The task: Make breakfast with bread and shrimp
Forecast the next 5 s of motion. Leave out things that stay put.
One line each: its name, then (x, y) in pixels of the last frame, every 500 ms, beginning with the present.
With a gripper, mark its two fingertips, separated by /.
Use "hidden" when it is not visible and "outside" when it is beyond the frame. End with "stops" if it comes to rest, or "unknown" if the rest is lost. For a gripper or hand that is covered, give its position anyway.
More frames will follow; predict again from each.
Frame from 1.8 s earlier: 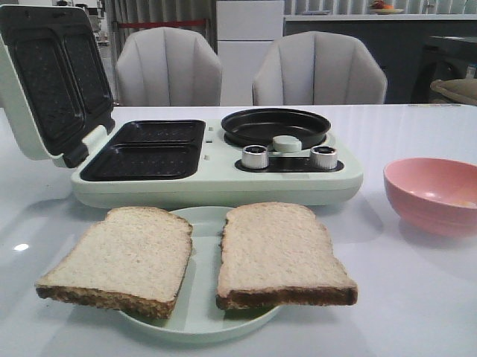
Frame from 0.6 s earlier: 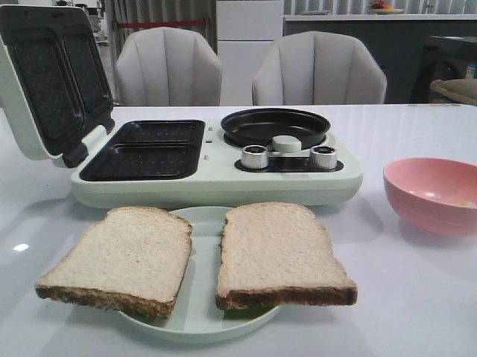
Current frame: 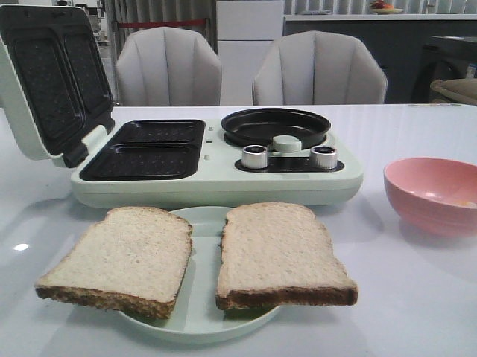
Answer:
bread slice: (125, 260) (125, 260) (125, 260) (125, 260) (125, 260) (125, 260) (125, 260) (125, 260) (127, 252) (134, 213) (150, 100)
robot's left gripper: outside outside outside outside outside outside (52, 243)/(36, 328) (90, 268)/(69, 348) (92, 274)/(79, 318) (80, 254)/(75, 272) (99, 99)/(99, 117)

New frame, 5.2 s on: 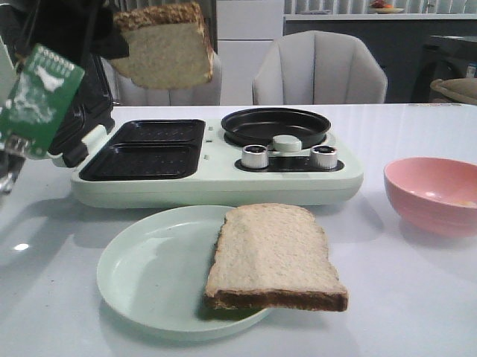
bread slice: (158, 46) (121, 28) (168, 75) (165, 87) (155, 104) (159, 114) (161, 127) stops
robot's left gripper: (105, 28)/(108, 44) (79, 14)/(85, 26) (138, 64)/(141, 74) (142, 73)/(144, 82) (135, 106)/(135, 116) (142, 118)/(143, 128) (129, 115)/(135, 146) (106, 66)/(119, 97) outside outside outside

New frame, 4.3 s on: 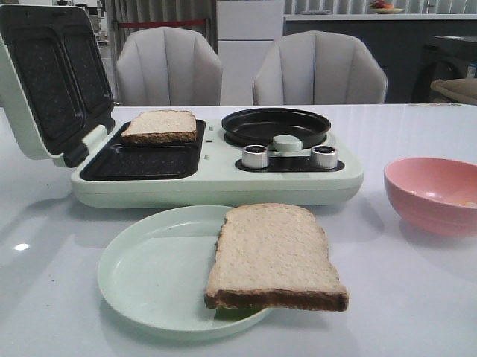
robot's right gripper: outside outside outside outside outside outside outside outside (393, 196)/(440, 215) (308, 214)/(347, 238) (284, 236)/(320, 261)

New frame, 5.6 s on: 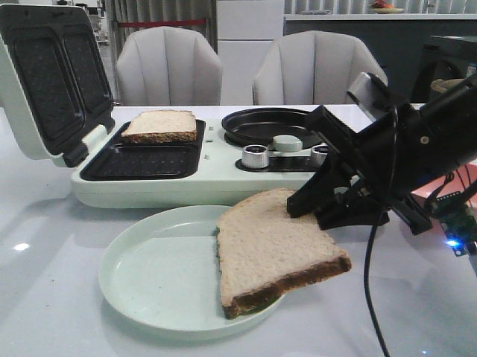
bread slice: (274, 251) (252, 142) (170, 113) (143, 124) (140, 138) (142, 144) (145, 148) stops
robot's right gripper: (297, 213)/(313, 228) (278, 97)/(291, 114) (182, 74)/(196, 87) (157, 94)/(171, 105) (144, 103)/(180, 125) (153, 16)/(196, 33) outside outside outside outside outside

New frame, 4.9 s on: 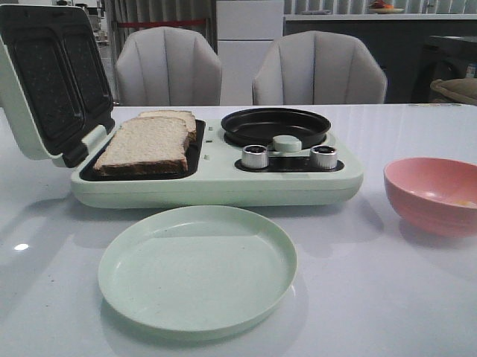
mint green sandwich maker lid: (54, 82) (54, 82) (54, 82) (54, 82) (54, 82) (54, 82) (64, 85) (126, 109) (143, 129) stops
robot's left gripper: outside outside outside outside outside outside (8, 39)/(15, 26) (110, 38)/(115, 30) (150, 128)/(156, 123) (143, 106)/(149, 102) outside

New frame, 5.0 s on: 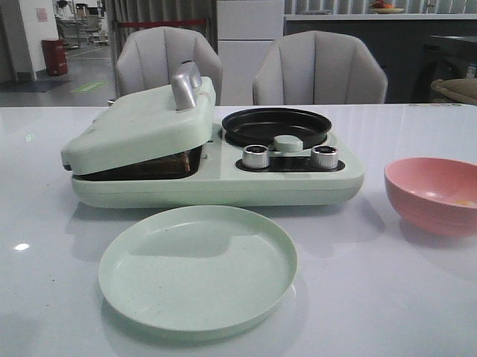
pink bowl: (440, 196) (440, 196) (440, 196) (440, 196) (440, 196) (440, 196) (440, 196) (440, 196) (440, 193) (439, 178) (404, 92)
shrimp: (465, 206) (465, 206) (465, 206) (465, 206) (465, 206) (465, 206) (465, 206) (465, 206) (464, 203) (458, 186) (413, 102)
robot's right gripper: outside outside outside outside outside outside outside outside outside outside (453, 85)/(467, 88)

